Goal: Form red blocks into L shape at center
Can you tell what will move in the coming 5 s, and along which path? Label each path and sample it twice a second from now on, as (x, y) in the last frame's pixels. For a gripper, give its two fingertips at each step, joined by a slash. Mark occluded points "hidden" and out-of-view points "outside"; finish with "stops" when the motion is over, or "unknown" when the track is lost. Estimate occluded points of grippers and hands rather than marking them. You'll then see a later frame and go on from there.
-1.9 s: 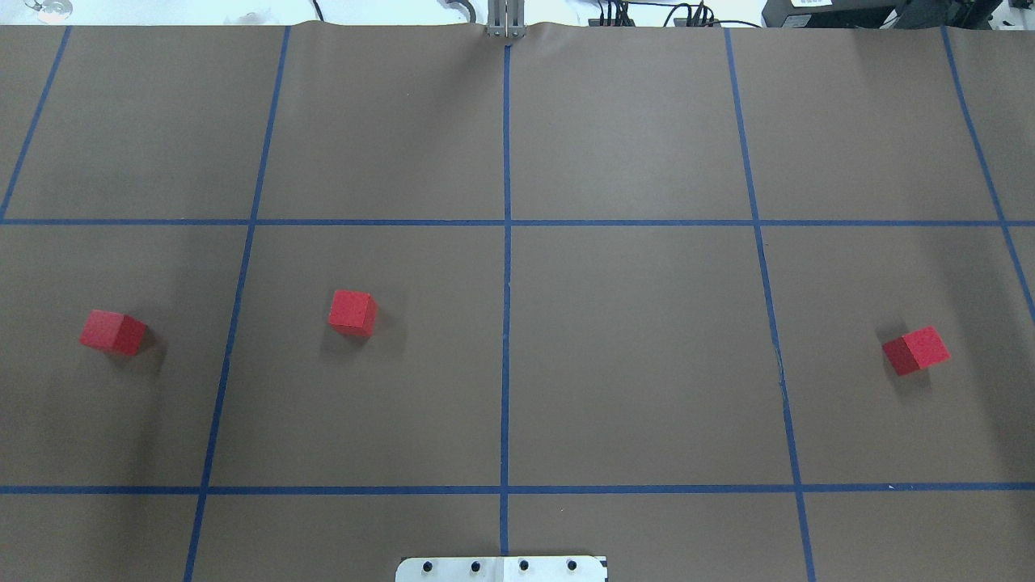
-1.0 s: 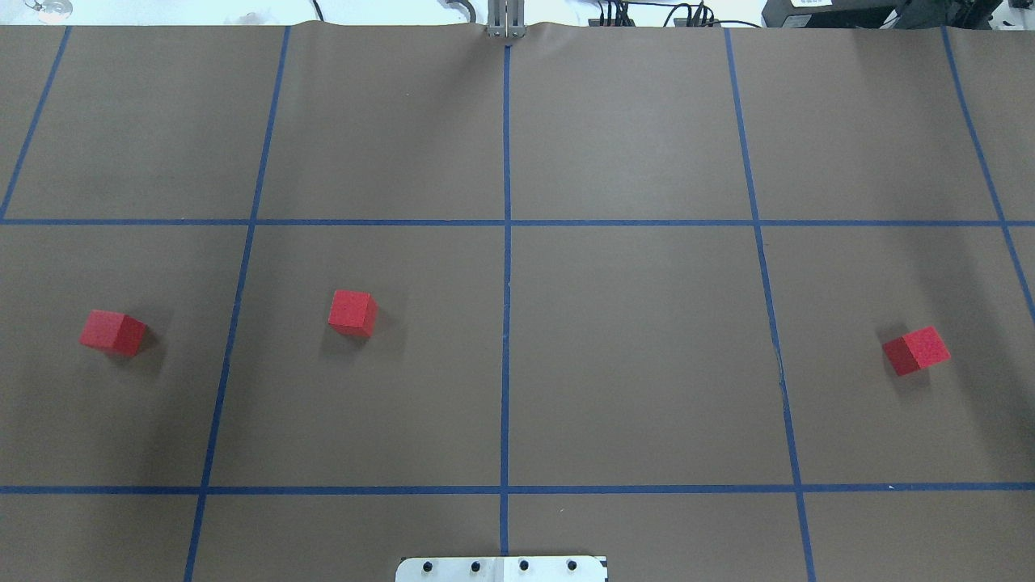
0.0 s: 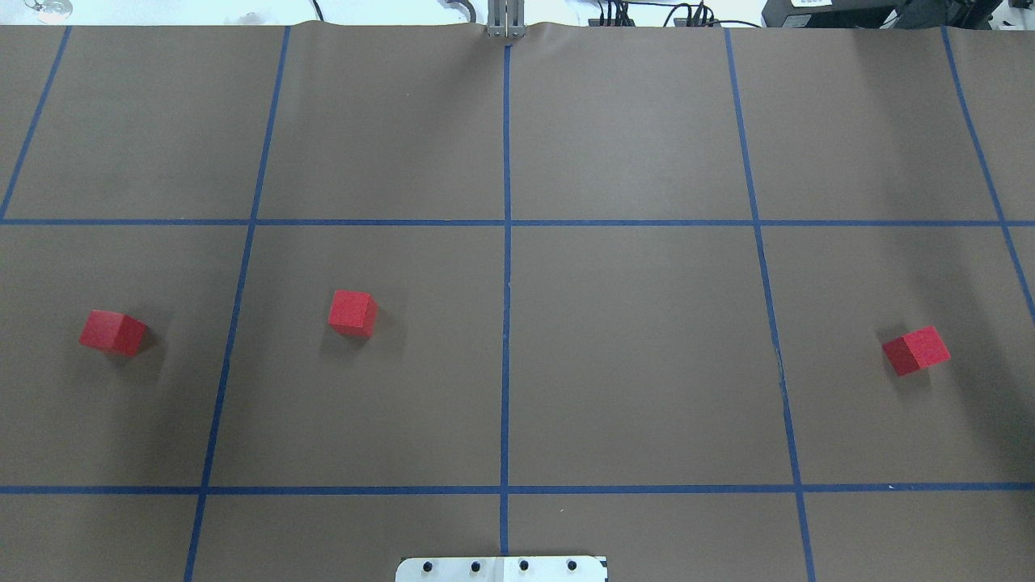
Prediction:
red cube: (915, 351) (915, 351) (915, 351) (915, 351) (915, 351) (887, 335) (806, 290) (702, 274) (601, 294) (560, 311) (518, 328)
robot's right gripper: outside (977, 254)/(1031, 239) (916, 320)/(973, 305) (908, 344)/(964, 328) (912, 352)/(967, 336) (908, 347)/(940, 337) (825, 292)/(856, 282) (689, 266)/(724, 262) (565, 289)/(602, 290) (505, 315)/(541, 318) (490, 327)/(526, 329)

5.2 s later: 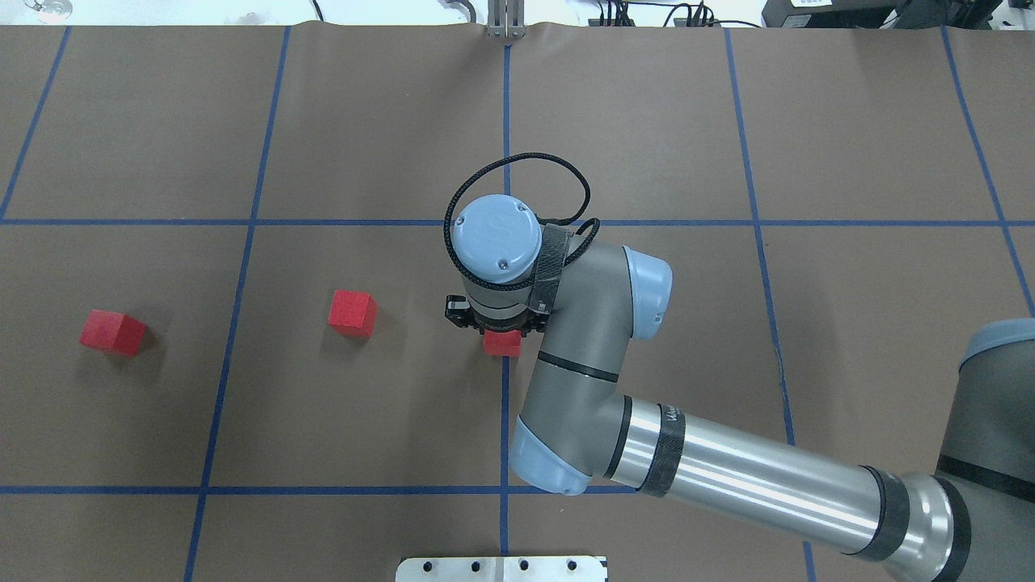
robot's left gripper: outside outside outside outside outside outside outside/(29, 117) (159, 160)/(213, 177) (279, 239)/(336, 244) (319, 277)/(377, 288) (319, 284)/(375, 301)
robot's right gripper: (490, 328)/(525, 330) (491, 328)/(526, 330) (491, 330)/(527, 331) (485, 328)/(533, 330) (503, 291)/(566, 297) (638, 205)/(705, 209) (857, 128)/(924, 119) outside outside stops

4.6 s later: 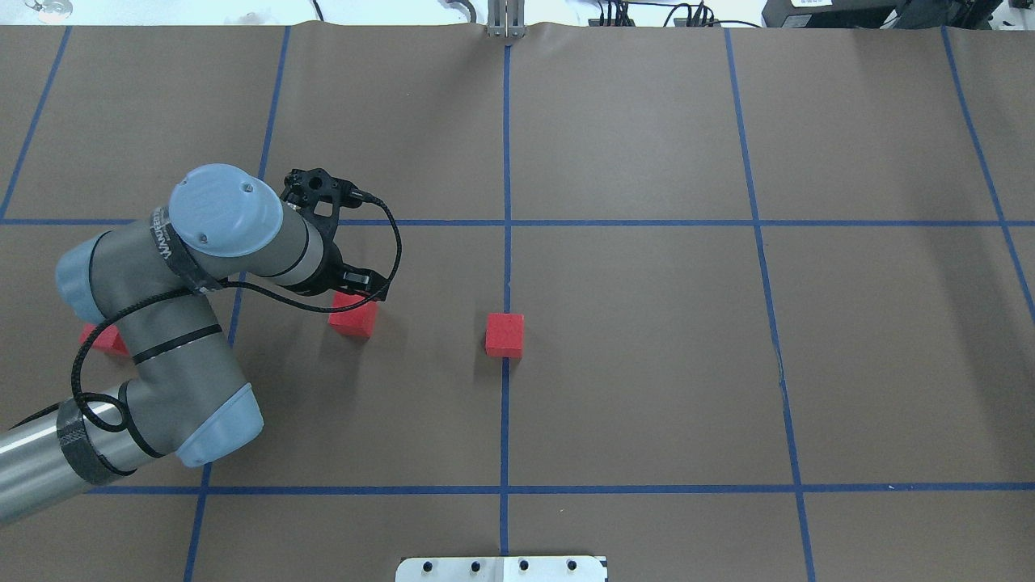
red cube: (353, 314) (353, 314) (353, 314) (356, 310) (369, 299) (397, 282) (458, 261) (497, 257) (503, 269) (509, 280) (511, 288)
robot's left gripper: (320, 280)/(378, 294) (322, 288)/(378, 305) (328, 306)/(385, 319) (331, 311)/(386, 322) (346, 312)/(378, 318) (390, 277)/(425, 282) (464, 249)/(498, 252) (493, 270)/(527, 271) (496, 282)/(530, 283) (500, 287)/(534, 288) (500, 290)/(535, 291)

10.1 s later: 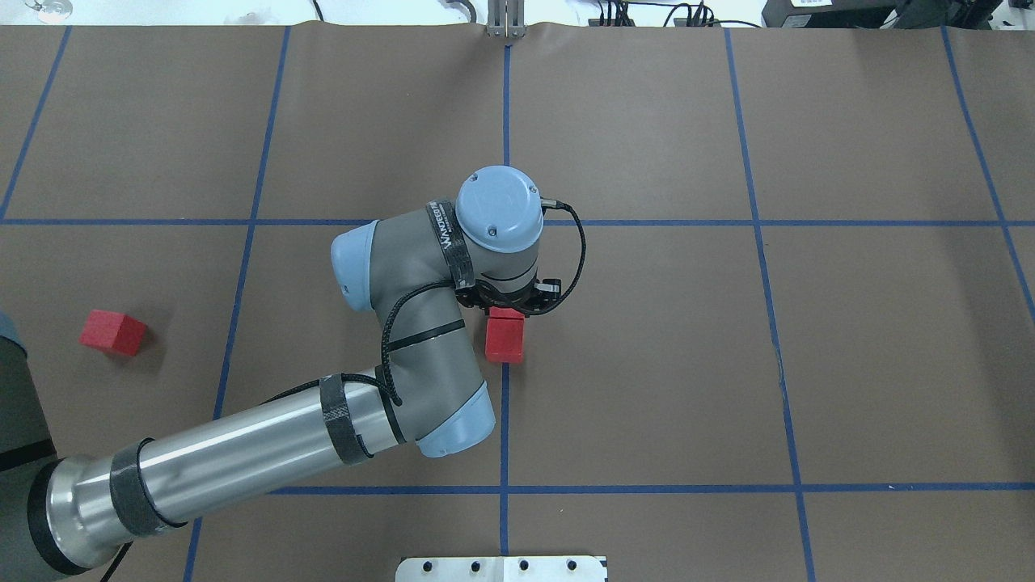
robot's left gripper: (495, 309)/(529, 312) (494, 309)/(528, 311) (482, 308)/(531, 311) (469, 300)/(530, 307) (328, 289)/(386, 311) (164, 270)/(222, 290) (62, 291)/(122, 306) (62, 302)/(119, 311) (79, 310)/(134, 319) (91, 322)/(145, 333) (94, 325)/(144, 337)

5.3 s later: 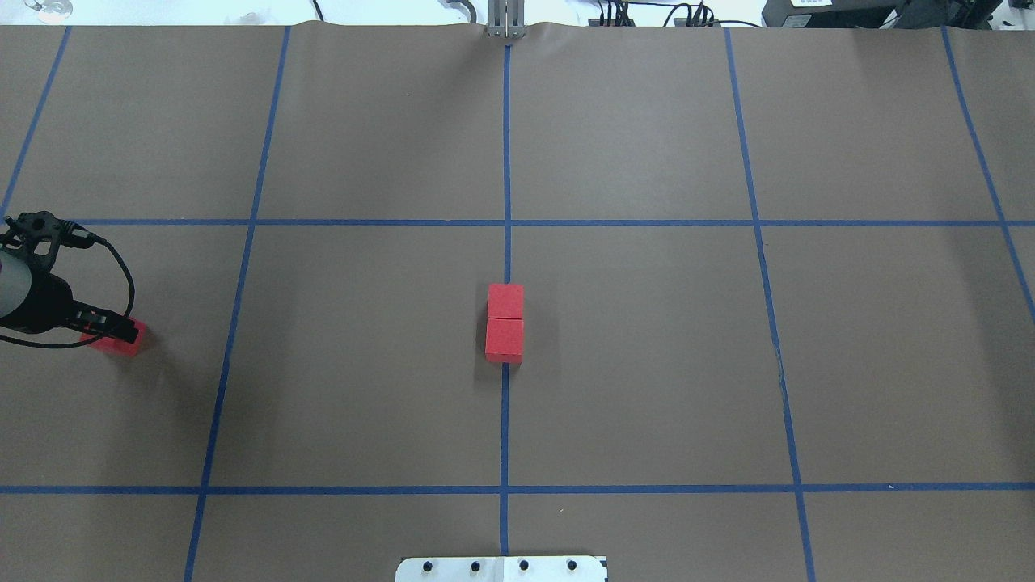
red cube: (113, 333) (139, 301) (165, 269) (205, 241) (257, 219) (318, 227) (384, 254) (450, 280) (459, 299) (462, 304) (465, 307)
robot's left gripper: (96, 328)/(140, 338) (105, 321)/(136, 330) (148, 269)/(171, 289) (175, 214)/(189, 244) (266, 195)/(272, 229) (374, 212)/(371, 247) (430, 251)/(426, 286) (458, 263)/(454, 297) (465, 280)/(460, 313) (470, 290)/(465, 323) (472, 290)/(469, 324)

